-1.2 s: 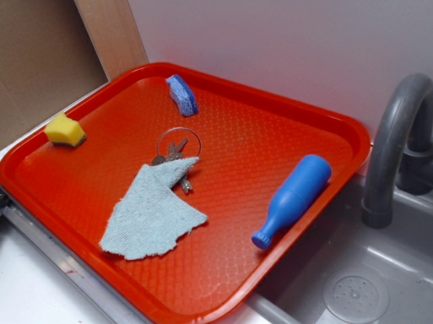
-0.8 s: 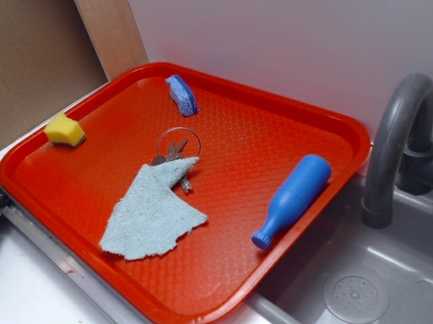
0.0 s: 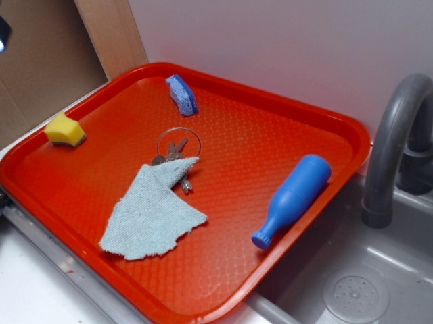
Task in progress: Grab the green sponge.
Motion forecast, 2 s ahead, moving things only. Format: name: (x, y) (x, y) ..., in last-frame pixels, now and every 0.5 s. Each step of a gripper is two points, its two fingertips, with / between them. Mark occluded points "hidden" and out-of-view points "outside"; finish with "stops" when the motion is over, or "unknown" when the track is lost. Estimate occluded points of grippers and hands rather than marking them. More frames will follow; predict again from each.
robot's right gripper: outside (21, 67)/(5, 97) (40, 93)/(24, 120) (55, 101)/(35, 129) (57, 115)/(43, 134)

